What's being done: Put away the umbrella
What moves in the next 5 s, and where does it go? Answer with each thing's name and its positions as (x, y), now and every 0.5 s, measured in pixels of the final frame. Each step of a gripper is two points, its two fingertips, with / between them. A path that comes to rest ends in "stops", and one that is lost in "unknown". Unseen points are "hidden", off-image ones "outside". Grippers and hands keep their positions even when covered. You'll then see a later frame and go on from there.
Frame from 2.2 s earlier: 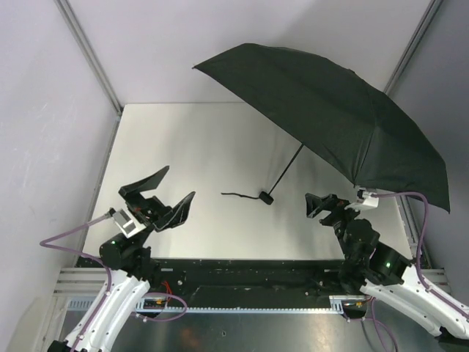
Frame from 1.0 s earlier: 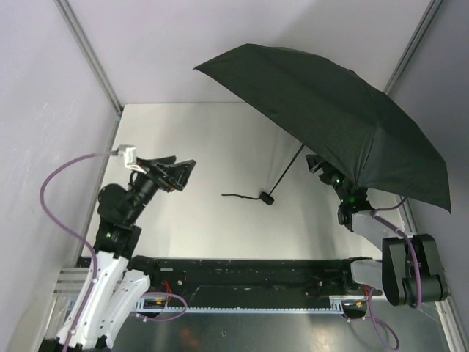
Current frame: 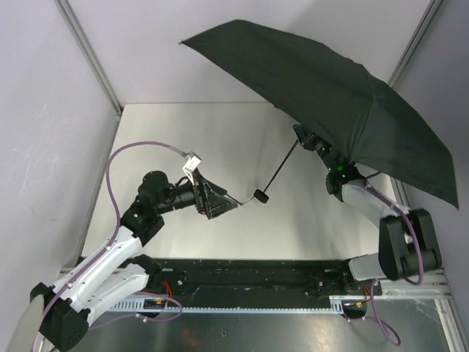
black umbrella: (328, 105) (330, 93) (285, 85) (259, 89) (230, 87) (217, 87) (230, 89) (232, 90) (229, 91) (227, 90) (219, 87)
robot's left gripper: (227, 192)/(237, 203) (240, 179)/(248, 195) (245, 187)/(253, 195) (254, 197)/(255, 197) (238, 188)/(239, 188) (231, 187)/(231, 187) (226, 188)/(239, 190) (240, 197)/(250, 197) (247, 200)/(248, 200) (246, 201)/(246, 201) (242, 195)/(243, 195)
robot's right gripper: (295, 125)/(296, 125) (302, 109)/(302, 109) (247, 135)/(247, 136) (237, 133)/(237, 134) (234, 137)/(238, 140) (208, 135)/(226, 134) (223, 130)/(223, 130) (231, 133)/(231, 133) (231, 117)/(236, 123) (226, 72)/(235, 81) (215, 67)/(218, 69)

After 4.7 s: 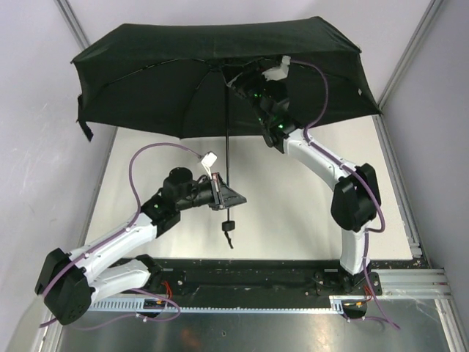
black umbrella: (226, 89) (216, 87) (210, 84) (212, 87) (215, 89) (217, 89) (221, 89) (223, 90) (223, 90) (223, 90) (217, 87)
robot's left gripper: (245, 200)/(246, 200) (242, 196)/(243, 195) (241, 194)/(241, 194) (240, 195)/(241, 195) (241, 198)/(242, 198) (241, 199)/(242, 199) (241, 200)/(241, 200) (240, 200)/(241, 200) (240, 200)/(241, 200) (240, 200)/(241, 200) (236, 197)/(237, 197)
robot's right gripper: (223, 65)/(232, 72) (215, 67)/(219, 69) (208, 66)/(218, 71) (207, 68)/(215, 72) (210, 75)/(218, 78) (206, 62)/(219, 66) (203, 68)/(218, 73) (216, 86)/(233, 91) (219, 71)/(236, 80) (214, 71)/(225, 77) (216, 71)/(218, 72)

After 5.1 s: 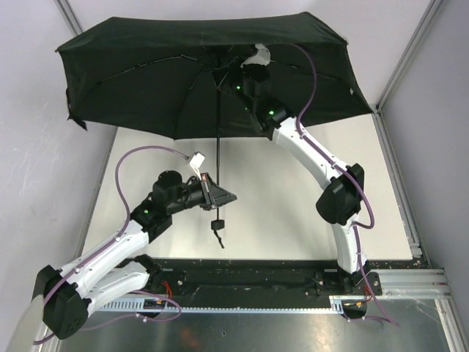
black umbrella: (216, 87) (241, 92) (233, 92) (237, 83) (232, 107) (238, 124) (246, 125) (234, 110) (234, 101) (242, 102) (244, 108)
robot's left gripper: (235, 196)/(236, 196) (234, 204)/(235, 204) (234, 192)/(242, 192) (237, 193)/(238, 193) (240, 161)/(240, 161) (239, 186)/(254, 183) (259, 187)/(261, 187) (253, 170)/(253, 170) (255, 164)/(256, 164) (259, 173)/(259, 173) (258, 176)/(258, 176)
robot's right gripper: (216, 72)/(218, 73) (233, 100)/(235, 102) (230, 91)/(231, 93) (226, 93)/(227, 94) (216, 140)/(217, 141) (240, 129)/(243, 129) (239, 137)/(244, 137) (249, 131)/(269, 129) (238, 132)/(247, 137) (238, 118)/(235, 124) (231, 118)/(231, 118)

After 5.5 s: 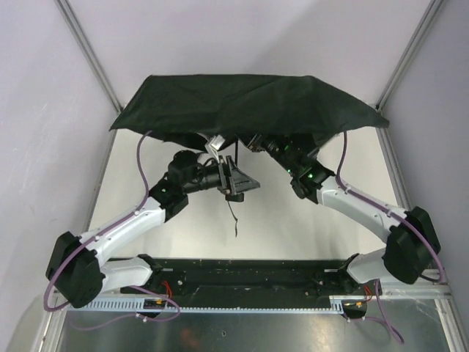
black umbrella: (245, 115) (255, 128) (253, 112) (253, 110) (253, 109) (255, 109) (260, 110) (266, 111) (287, 127) (275, 150) (269, 154)
robot's left gripper: (251, 181)/(259, 183) (255, 183)/(256, 183) (256, 175)/(256, 175) (255, 175)/(255, 175) (257, 177)/(257, 177) (255, 174)/(255, 174) (249, 166)/(249, 166) (239, 204)/(242, 209) (192, 175)/(198, 210) (195, 125)/(215, 127) (222, 140)/(238, 144)
robot's right gripper: (232, 126)/(234, 127) (236, 131)/(242, 131) (240, 132)/(248, 137) (242, 123)/(242, 132) (236, 123)/(234, 128) (229, 127)/(229, 127) (226, 144)/(227, 145) (256, 117)/(257, 117) (269, 127)/(269, 126) (254, 153)/(253, 151) (249, 157)/(248, 155)

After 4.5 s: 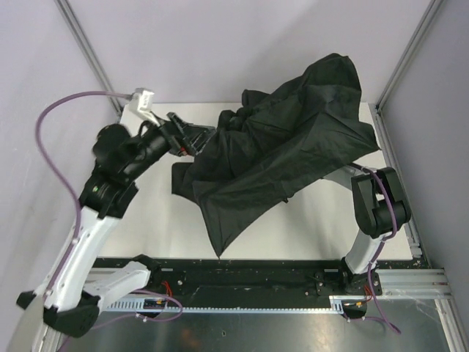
black umbrella: (275, 150) (269, 154) (266, 154) (266, 149) (267, 145) (270, 142) (272, 142) (267, 144) (260, 147) stops
robot's left gripper: (193, 124)/(213, 127) (221, 140)/(236, 143) (240, 129)/(240, 129) (191, 126)/(207, 134) (183, 154)/(200, 159) (217, 156)/(222, 157) (223, 154)/(235, 160) (196, 141)/(208, 156) (215, 125)/(231, 125) (232, 121)/(249, 123) (206, 123)/(221, 128)
robot's right gripper: (255, 152)/(254, 150) (249, 157)/(248, 155) (245, 161)/(244, 159) (253, 152)/(253, 151) (255, 148)/(255, 147) (247, 157)/(246, 155) (248, 159)/(247, 158) (249, 163)/(248, 162) (247, 167)/(245, 165) (245, 169)/(244, 168) (246, 172)/(245, 170)

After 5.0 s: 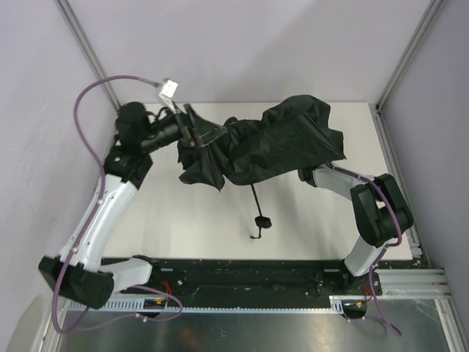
black umbrella: (262, 148) (260, 151) (259, 153) (242, 149) (225, 146) (219, 148) (218, 157) (217, 163) (221, 164) (222, 163) (229, 159)
robot's left gripper: (211, 124)/(226, 128) (228, 131)/(239, 137) (241, 132)/(244, 134) (227, 128)/(229, 130) (202, 120)/(205, 121) (205, 123)/(208, 123) (187, 125)/(200, 131) (197, 140)/(207, 143) (208, 141)/(217, 144) (217, 139)/(222, 140) (191, 134)/(203, 144)
robot's right gripper: (246, 171)/(245, 169) (244, 178)/(243, 176) (245, 181)/(244, 179) (246, 168)/(243, 163) (242, 177)/(243, 166) (222, 184)/(225, 179) (226, 185)/(226, 184) (228, 185)/(228, 184) (227, 186)/(227, 186) (226, 187)/(226, 187) (240, 175)/(240, 175)

